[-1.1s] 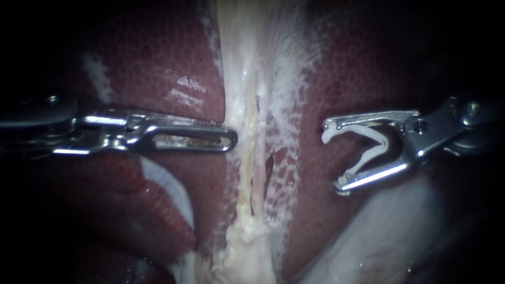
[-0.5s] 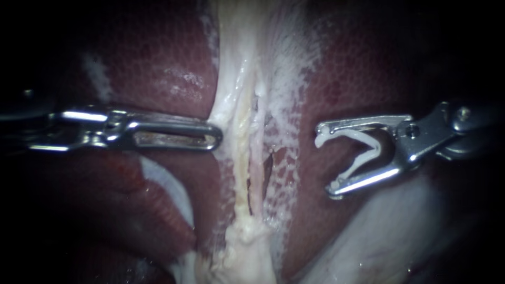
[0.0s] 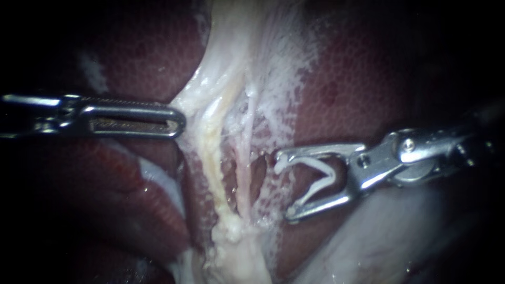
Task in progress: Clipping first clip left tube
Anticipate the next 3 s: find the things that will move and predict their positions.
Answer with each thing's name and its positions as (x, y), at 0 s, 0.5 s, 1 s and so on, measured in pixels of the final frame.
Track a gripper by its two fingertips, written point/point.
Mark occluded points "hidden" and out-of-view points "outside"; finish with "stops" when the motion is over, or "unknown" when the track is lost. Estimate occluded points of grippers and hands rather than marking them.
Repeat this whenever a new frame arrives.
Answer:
white surgical clip: (309, 181) (267, 207) (253, 209) (238, 217) (222, 226) (218, 226) (219, 221)
left gripper: (185, 123)/(181, 121) (184, 129)/(179, 126) (185, 131)/(180, 129) (186, 132)/(181, 129) (188, 133)/(183, 130) stops
right gripper: (276, 155)/(287, 219) (239, 186)/(247, 241) (226, 189)/(233, 242) (210, 200)/(218, 250) (193, 211)/(203, 259) (190, 214)/(198, 256) (193, 219)/(194, 232)

